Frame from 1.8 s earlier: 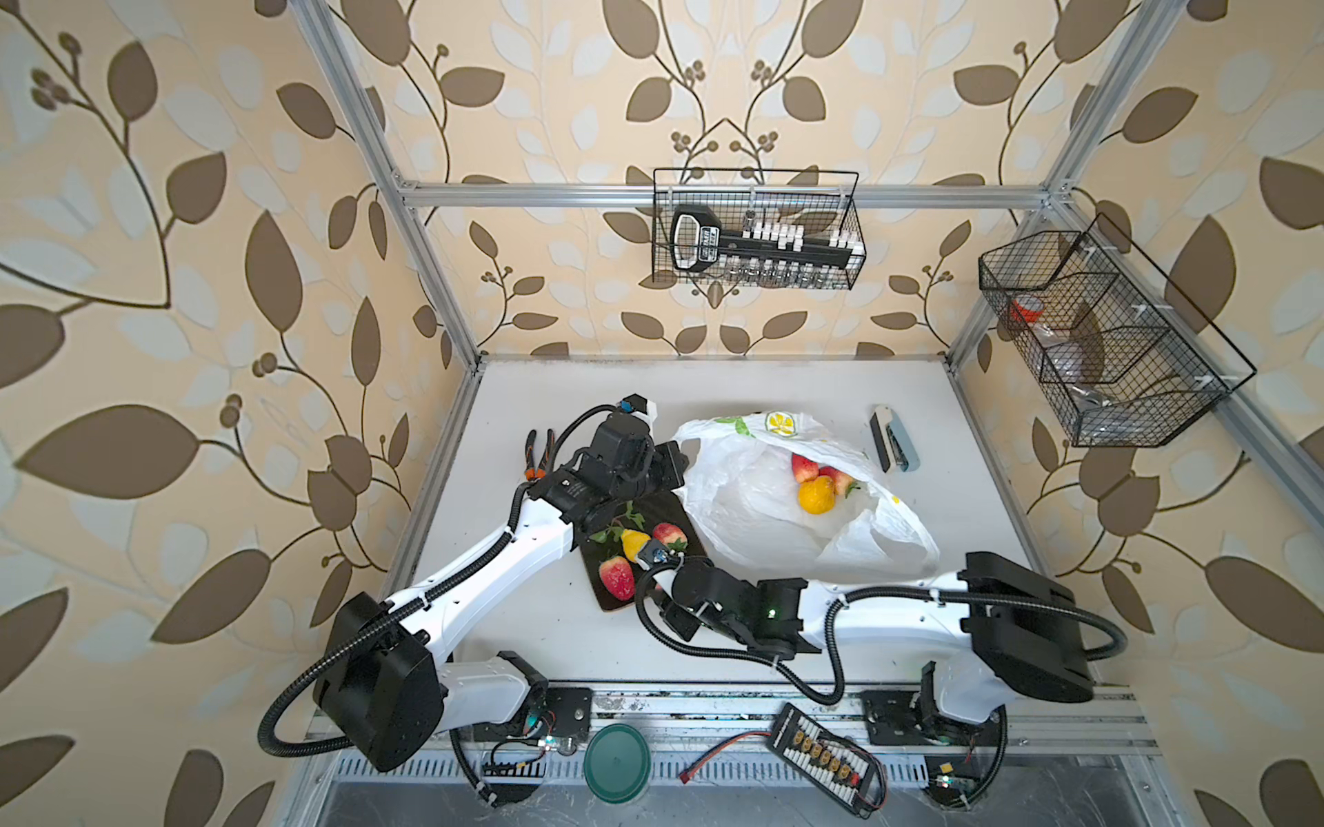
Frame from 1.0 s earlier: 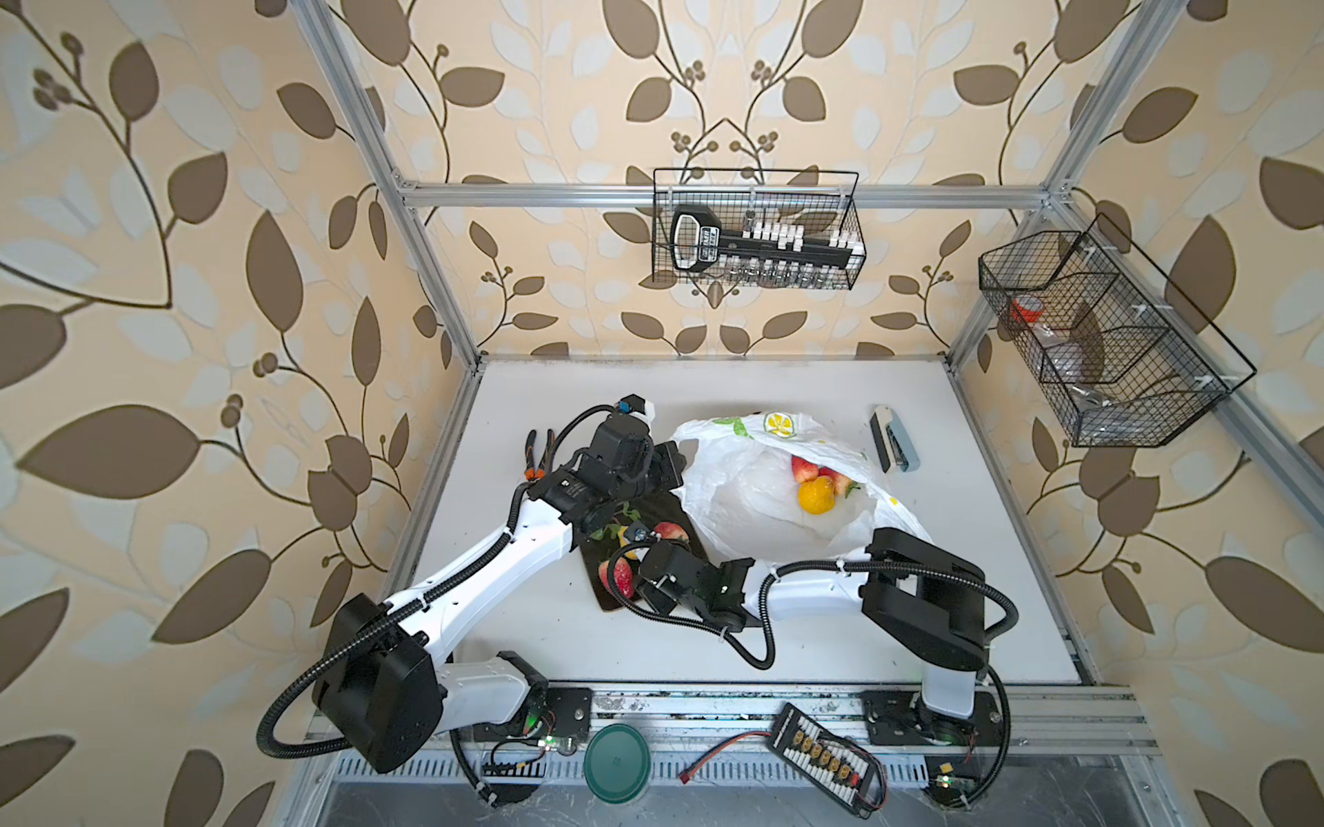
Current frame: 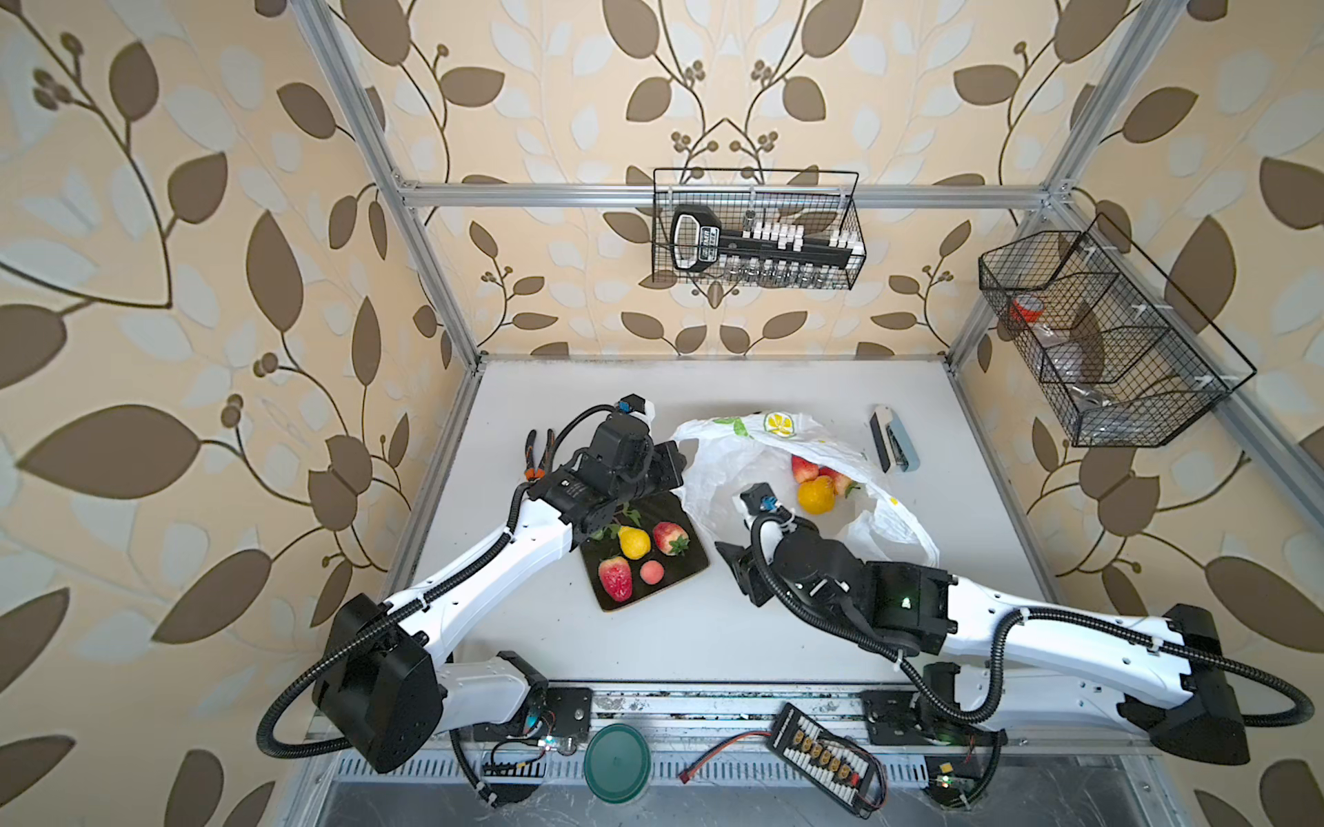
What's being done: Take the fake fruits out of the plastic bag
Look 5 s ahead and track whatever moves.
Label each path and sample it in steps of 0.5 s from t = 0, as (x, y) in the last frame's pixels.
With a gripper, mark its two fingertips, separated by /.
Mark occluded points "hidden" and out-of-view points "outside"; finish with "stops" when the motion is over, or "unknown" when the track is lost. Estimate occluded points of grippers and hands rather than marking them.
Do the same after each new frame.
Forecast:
white plastic bag: (801, 498) (798, 497) (799, 496) (816, 496) (832, 494) (830, 494) (824, 494) (827, 491) (827, 487) (824, 482) (813, 477)
yellow-orange pear: (817, 494) (817, 494) hidden hidden hidden hidden hidden (780, 511) (767, 529) (713, 543) (669, 523)
left gripper: (685, 455)/(687, 465) (685, 455)/(687, 465) (685, 455)/(687, 465) (705, 470)/(708, 480) (726, 488)/(726, 496) (723, 485)/(723, 495) (719, 481)/(719, 491) (716, 467)/(716, 478) (712, 457)/(712, 468) (708, 440)/(710, 450) (699, 423)/(701, 433)
right gripper: (716, 544)/(737, 577) (741, 508)/(750, 540) (752, 481)/(763, 511) (765, 460)/(780, 493) (780, 445)/(786, 486) (780, 451)/(786, 491) (785, 468)/(785, 500) (776, 493)/(766, 516) (759, 518)/(743, 540) (710, 531)/(696, 558) (671, 510)/(658, 536)

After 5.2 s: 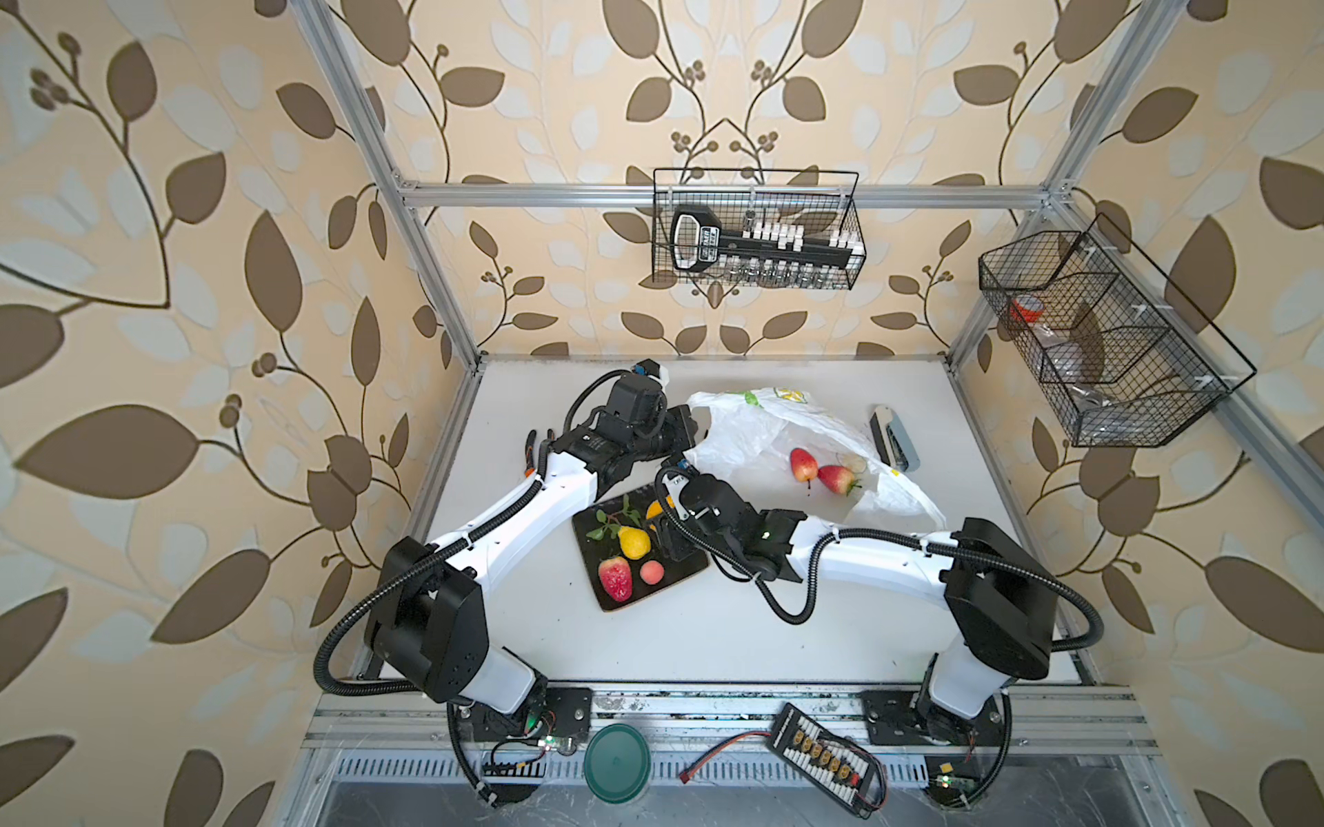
white plastic bag: (807, 476) (796, 474) (791, 473) (792, 473) (798, 473) (800, 476) (802, 479) (818, 485) (846, 490) stops
left gripper: (693, 418)/(695, 428) (689, 414)/(693, 424) (689, 413)/(693, 424) (691, 411)/(695, 422) (691, 411)/(695, 422) (697, 420)/(700, 430) (704, 430)/(706, 440) (724, 445)/(726, 456) (734, 461)/(734, 471) stops
right gripper: (664, 494)/(650, 519) (662, 489)/(644, 510) (662, 484)/(640, 509) (666, 486)/(641, 515) (679, 516)/(655, 548) (722, 505)/(703, 529) (769, 482)/(753, 498) (804, 476)/(791, 499) (820, 462)/(807, 489) (807, 442)/(792, 474) (808, 440)/(791, 471)

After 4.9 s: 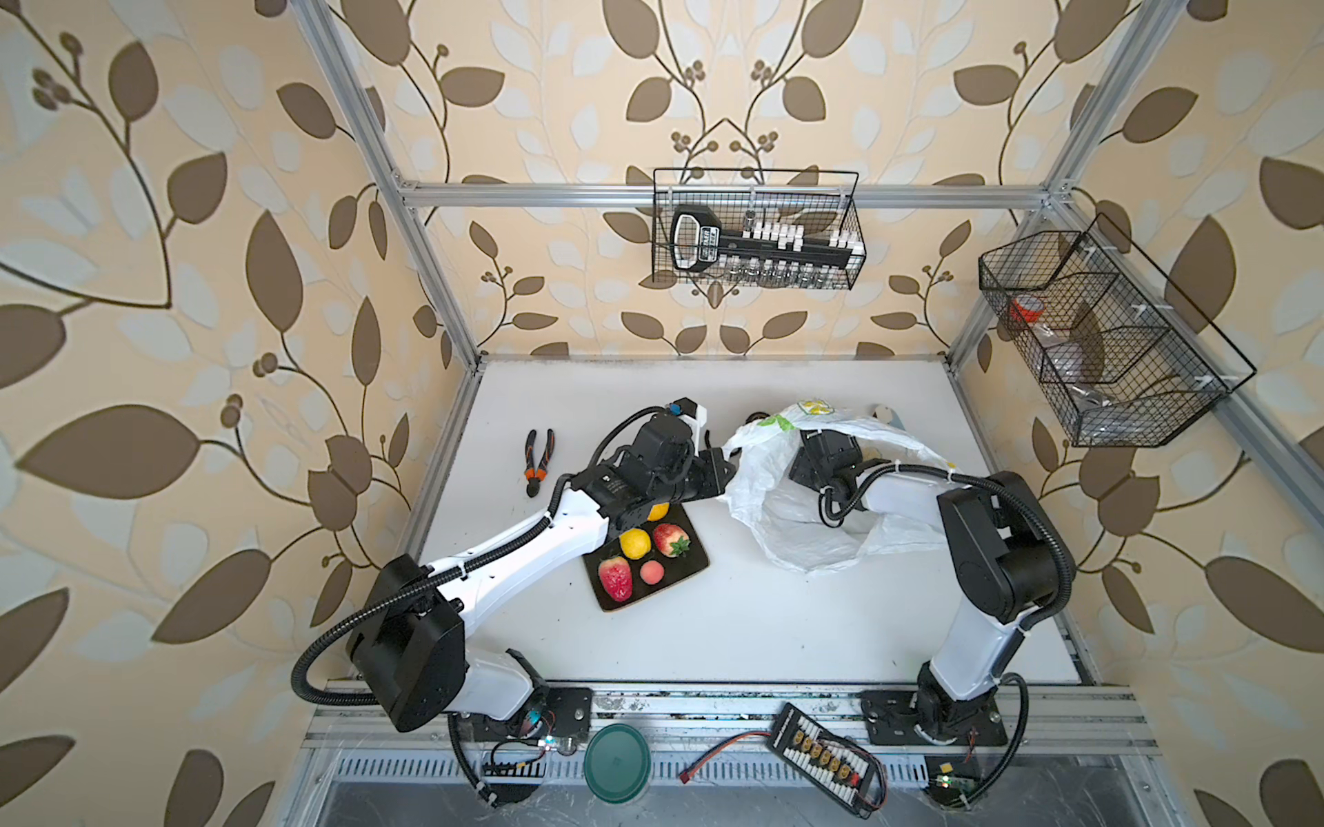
red-yellow mango: hidden hidden (799, 465) (799, 482) (815, 497) (832, 494) (817, 471) (676, 507) (647, 511) stops
left gripper: (734, 461)/(734, 471) (734, 461)/(734, 471) (734, 461)/(734, 471) (733, 461)/(734, 471) (739, 460)/(741, 470) (735, 450)/(738, 476) (693, 439)/(692, 468) (581, 403)/(602, 437) (569, 426)/(592, 460) (572, 430)/(595, 464) (582, 425)/(603, 458)
right gripper: (807, 440)/(790, 471) (810, 440)/(794, 471) (804, 450)/(788, 480) (806, 473)/(788, 497) (826, 490)/(803, 511) (845, 489)/(819, 508) (832, 470)/(805, 489) (690, 498)/(676, 525) (655, 499)/(643, 527) (651, 504)/(637, 529) (650, 499)/(631, 524)

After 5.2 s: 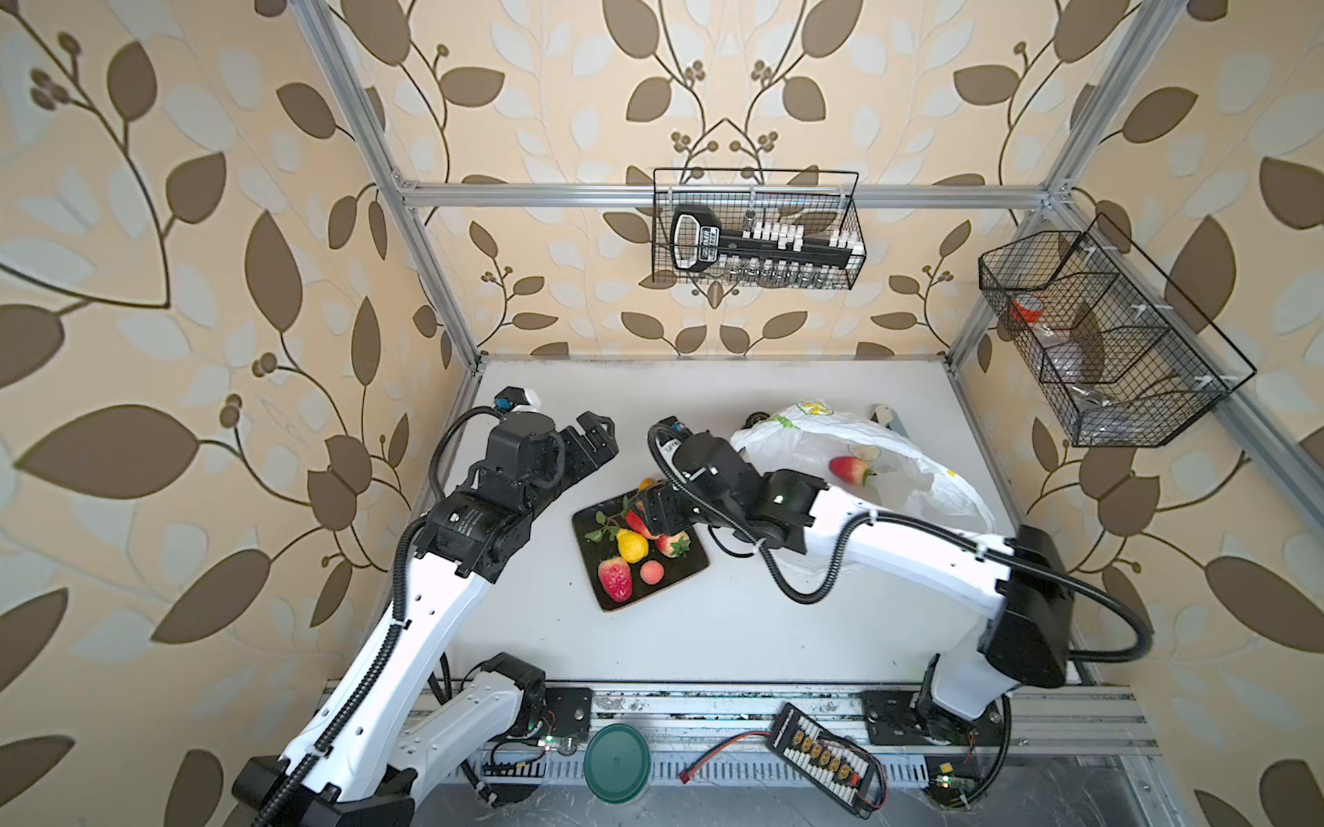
white plastic bag: (854, 488) (854, 488) (855, 488) (859, 489) (880, 495) (889, 492) (893, 490) (887, 487) (868, 487) (845, 495) (839, 505)
red strawberry with pale top: (848, 469) hidden hidden hidden (854, 469) (856, 472) (853, 470) (841, 485) (839, 502) (846, 490) (770, 490)
left gripper: (598, 416)/(616, 449) (670, 431)/(685, 458) (735, 446)/(747, 466) (755, 466)/(762, 479) (796, 501)/(800, 511) (815, 509)/(819, 520) (810, 500)/(814, 511) (791, 484)/(793, 496) (783, 469)/(784, 485) (761, 443)/(762, 468) (660, 409)/(662, 441)
right gripper: (650, 488)/(635, 515) (735, 489)/(720, 513) (809, 488)/(794, 510) (819, 466)/(803, 493) (848, 451)/(835, 476) (859, 452)/(845, 475) (858, 452)/(844, 473) (849, 468)/(831, 487) (850, 488)/(827, 501) (859, 483)/(830, 491) (783, 484)/(756, 498)

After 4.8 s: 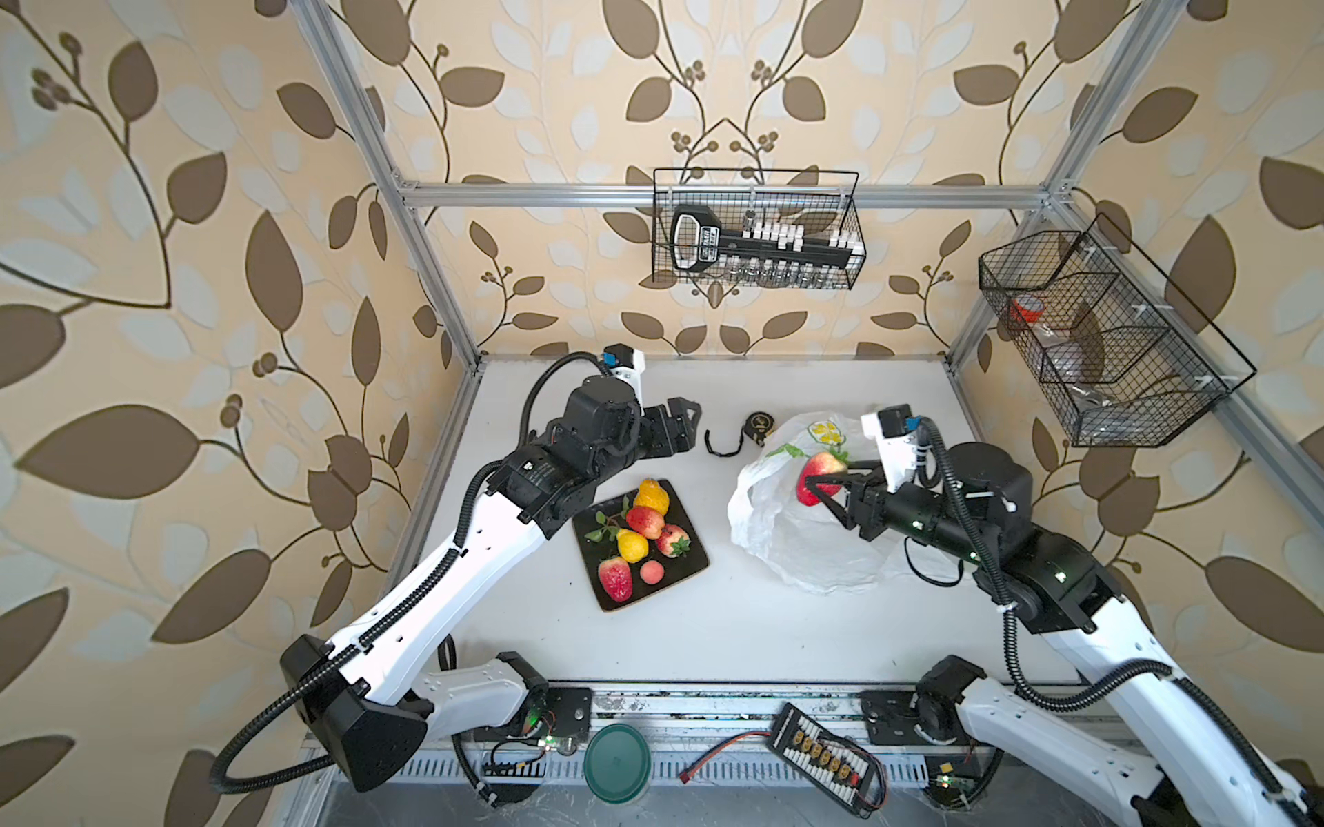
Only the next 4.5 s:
white plastic bag: (838, 500) (843, 516) (849, 545) (852, 556) (852, 556) (852, 556) (852, 558) (850, 565) stops
red strawberry with pale top: (821, 478) (666, 515) (600, 535) hidden hidden (602, 540) stops
left gripper: (697, 405)/(693, 436) (584, 416)/(600, 450) (532, 436)/(556, 471) (527, 445)/(552, 480) (527, 445)/(552, 480) (538, 455)/(565, 484) (545, 471)/(569, 497) (547, 492)/(563, 519) (566, 488)/(574, 519) (579, 486)/(585, 517)
right gripper: (838, 473)/(807, 484) (673, 505)/(655, 527) (598, 522)/(588, 545) (596, 521)/(583, 545) (598, 515)/(578, 538) (689, 468)/(696, 501) (837, 462)/(835, 495) (885, 483)/(871, 512) (877, 475)/(867, 508) (875, 469)/(865, 504)

